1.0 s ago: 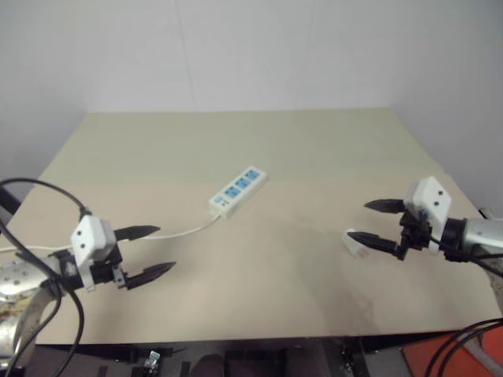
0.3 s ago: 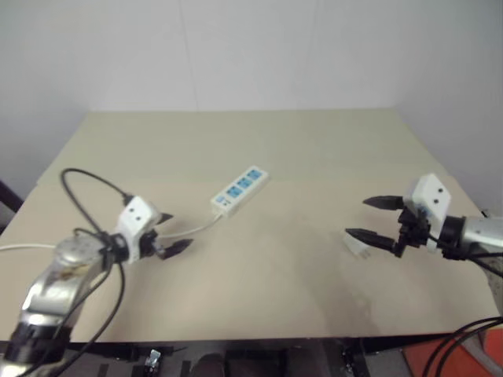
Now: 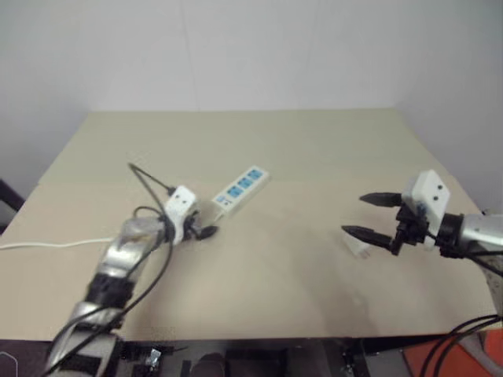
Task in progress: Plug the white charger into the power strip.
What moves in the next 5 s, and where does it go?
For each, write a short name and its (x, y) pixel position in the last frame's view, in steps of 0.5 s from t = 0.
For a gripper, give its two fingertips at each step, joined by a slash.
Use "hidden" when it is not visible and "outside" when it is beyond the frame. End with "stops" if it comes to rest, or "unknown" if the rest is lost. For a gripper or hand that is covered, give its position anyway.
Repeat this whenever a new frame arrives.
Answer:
white power strip with blue sockets: (239, 192) (244, 195) (255, 247) (255, 247) (256, 246) (258, 246) (260, 252) (269, 259) (272, 266) stops
white charger: (356, 243) (356, 243) (356, 243) (356, 243) (356, 243) (356, 243) (358, 244) (364, 246) (364, 246) (360, 244) (309, 207)
left gripper: (200, 210)/(219, 228) (214, 216)/(219, 220) (208, 253)/(211, 271) (219, 228)/(226, 262) (236, 236)/(242, 268) (237, 235)/(244, 264) (239, 242)/(243, 270) (246, 244)/(248, 275) (250, 249)/(251, 280) stops
right gripper: (359, 198)/(341, 227) (364, 199)/(344, 229) (356, 200)/(337, 229) (355, 201)/(336, 229) (355, 200)/(336, 229) (354, 196)/(335, 224) (353, 184)/(337, 208) (352, 204)/(348, 214) (358, 226)/(344, 245) (353, 234)/(344, 246) (302, 200)/(295, 207)

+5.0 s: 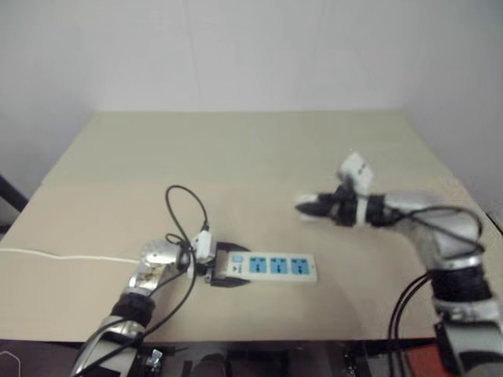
white charger: (309, 207) (260, 231) (256, 249) (256, 248) (256, 248) (255, 248) (254, 253) (259, 257) stops
left gripper: (251, 251)/(251, 281) (251, 251)/(251, 282) (250, 251)/(251, 282) (250, 252)/(251, 282) (249, 252)/(251, 283) (249, 252)/(251, 283) (249, 253)/(251, 283) (252, 254)/(254, 286) (249, 254)/(251, 288) (244, 254)/(245, 288) (226, 249)/(227, 286)
right gripper: (302, 200)/(295, 207) (254, 222)/(248, 236) (250, 240)/(244, 254) (250, 239)/(244, 254) (249, 238)/(244, 253) (248, 240)/(244, 254) (248, 244)/(243, 259) (255, 247)/(250, 264) (259, 246)/(256, 269) (263, 244)/(261, 273) (290, 238)/(288, 268)

